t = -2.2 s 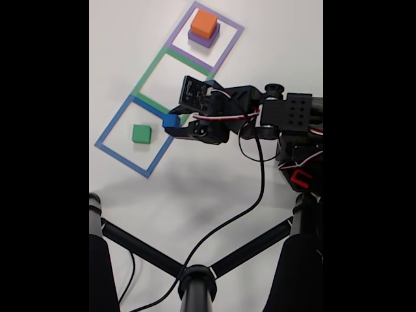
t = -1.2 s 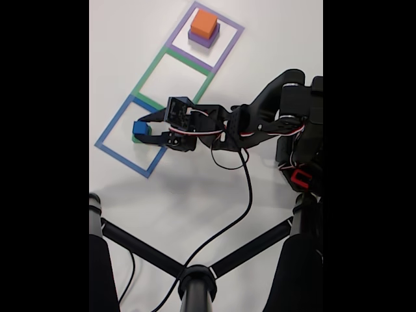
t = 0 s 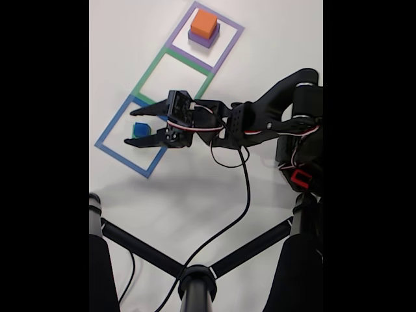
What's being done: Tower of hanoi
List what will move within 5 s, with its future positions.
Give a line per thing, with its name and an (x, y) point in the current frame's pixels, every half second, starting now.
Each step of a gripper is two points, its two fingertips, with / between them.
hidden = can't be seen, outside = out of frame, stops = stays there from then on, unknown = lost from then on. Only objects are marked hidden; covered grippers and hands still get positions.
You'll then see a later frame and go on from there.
black robot gripper: (124, 141)/(130, 114) (151, 92)/(156, 83) (177, 74)/(190, 60) (202, 56)/(223, 37) (214, 42)/(242, 21) (204, 36)/(238, 16) (202, 36)/(236, 18) (192, 31)/(225, 10) (188, 31)/(220, 10) (187, 32)/(216, 12) (189, 29)/(214, 14)

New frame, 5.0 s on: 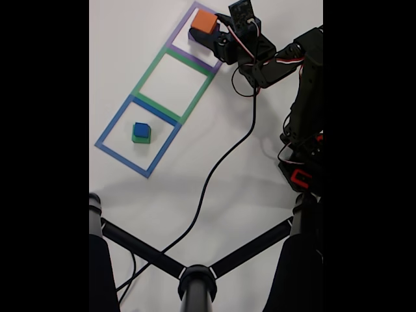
orange cube: (204, 23) (205, 18) (204, 7) (205, 7) (208, 25) (202, 47) (190, 70) (188, 79) (187, 82) (182, 82) (181, 82)
black robot gripper: (189, 29)/(214, 14) (194, 25)/(214, 14) (194, 11)/(214, 5) (195, 12)/(216, 5) (199, 34)/(222, 17) (193, 57)/(215, 35) (181, 81)/(199, 58) (180, 89)/(197, 68) (180, 93)/(196, 72) (175, 92)/(190, 73) (179, 86)/(191, 70)

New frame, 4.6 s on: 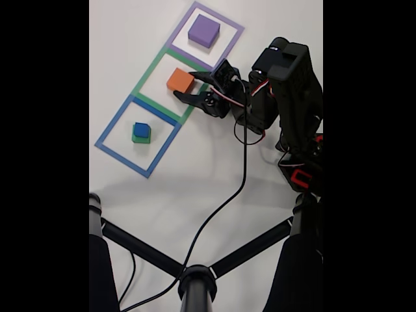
black robot gripper: (174, 92)/(188, 73) (180, 84)/(191, 69) (186, 76)/(194, 65) (192, 68)/(197, 62) (207, 96)/(211, 85) (197, 121)/(202, 101) (167, 138)/(174, 106) (157, 147)/(164, 111) (147, 150)/(153, 113) (138, 152)/(143, 116) (133, 149)/(138, 120)

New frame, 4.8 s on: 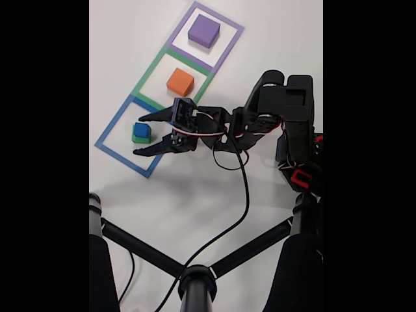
small blue cube: (142, 130) (141, 131) (142, 131) (138, 128) (141, 102) (184, 63) (223, 25) (229, 12) (226, 4) (222, 7) (210, 15)
black robot gripper: (133, 152)/(138, 119) (134, 144)/(137, 121) (134, 138)/(137, 123) (130, 134)/(133, 119) (132, 108)/(137, 91) (173, 70)/(182, 51) (212, 31)/(225, 16) (218, 15)/(233, 5) (216, 6)/(233, 1) (213, 7)/(228, 0) (202, 15)/(215, 7)

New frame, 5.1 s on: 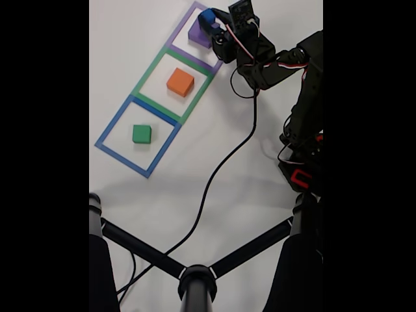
black robot gripper: (198, 18)/(211, 9) (198, 24)/(213, 15) (194, 24)/(215, 11) (205, 20)/(221, 7) (219, 28)/(225, 17) (214, 74)/(220, 61) (190, 109)/(199, 85) (168, 138)/(177, 99) (159, 149)/(167, 107) (147, 153)/(153, 111) (140, 150)/(146, 115)

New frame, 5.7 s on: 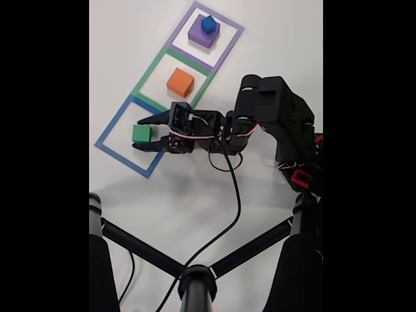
green cube: (142, 134) (142, 122) (142, 105) (170, 86) (212, 66) (210, 61) (194, 66) (188, 74) (184, 75) (181, 75) (181, 75)
black robot gripper: (133, 145)/(137, 122) (133, 132)/(139, 111) (132, 116)/(140, 93) (159, 97)/(170, 74) (200, 76)/(214, 54) (197, 68)/(213, 49) (182, 71)/(196, 55) (177, 78)/(190, 62) (173, 80)/(185, 64) (170, 79)/(182, 64) (170, 80)/(181, 65)

